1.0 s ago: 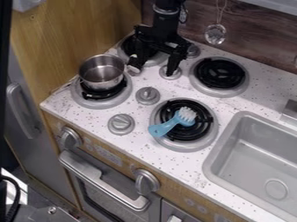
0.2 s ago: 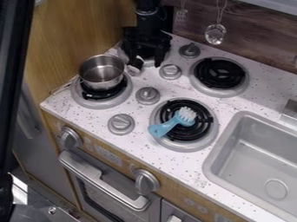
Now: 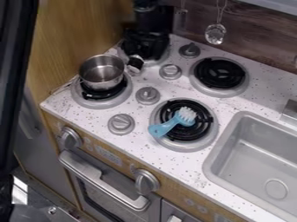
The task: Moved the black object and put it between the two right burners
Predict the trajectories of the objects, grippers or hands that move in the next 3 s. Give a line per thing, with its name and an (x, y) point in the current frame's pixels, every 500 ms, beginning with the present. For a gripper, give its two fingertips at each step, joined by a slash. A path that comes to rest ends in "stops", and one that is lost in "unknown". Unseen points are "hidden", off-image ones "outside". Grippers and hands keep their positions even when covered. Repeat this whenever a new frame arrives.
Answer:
black and white sushi toy: (135, 65) (135, 64) (135, 64) (143, 57) (153, 57) (165, 69) (177, 82)
black robot gripper: (130, 56)/(156, 60) (126, 57)/(149, 61) (127, 63)/(148, 67) (134, 60)/(154, 64) (142, 63)/(162, 67) (155, 75)/(174, 81) (167, 87)/(187, 94)

